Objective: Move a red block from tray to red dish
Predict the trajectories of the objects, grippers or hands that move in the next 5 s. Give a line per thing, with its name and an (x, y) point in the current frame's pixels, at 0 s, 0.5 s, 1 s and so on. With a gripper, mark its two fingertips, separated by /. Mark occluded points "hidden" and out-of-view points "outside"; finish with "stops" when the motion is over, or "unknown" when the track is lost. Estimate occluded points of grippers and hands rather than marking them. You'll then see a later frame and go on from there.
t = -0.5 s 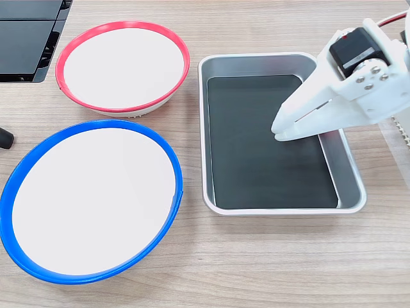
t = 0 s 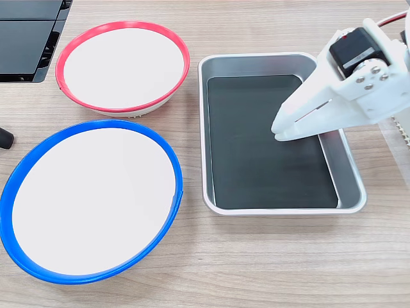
red cube block: hidden hidden (303, 121) (303, 121) (303, 121) (302, 119) (297, 109) (206, 47) (141, 3) (130, 35) (119, 67)
white robot gripper: (274, 131)/(277, 138) (277, 125)/(281, 132) (281, 119)/(285, 126) (334, 64)/(337, 68) (310, 93)/(306, 70) (312, 131)/(302, 97) (303, 122)/(299, 100) (199, 62)/(205, 45) (128, 12)/(140, 0) outside outside

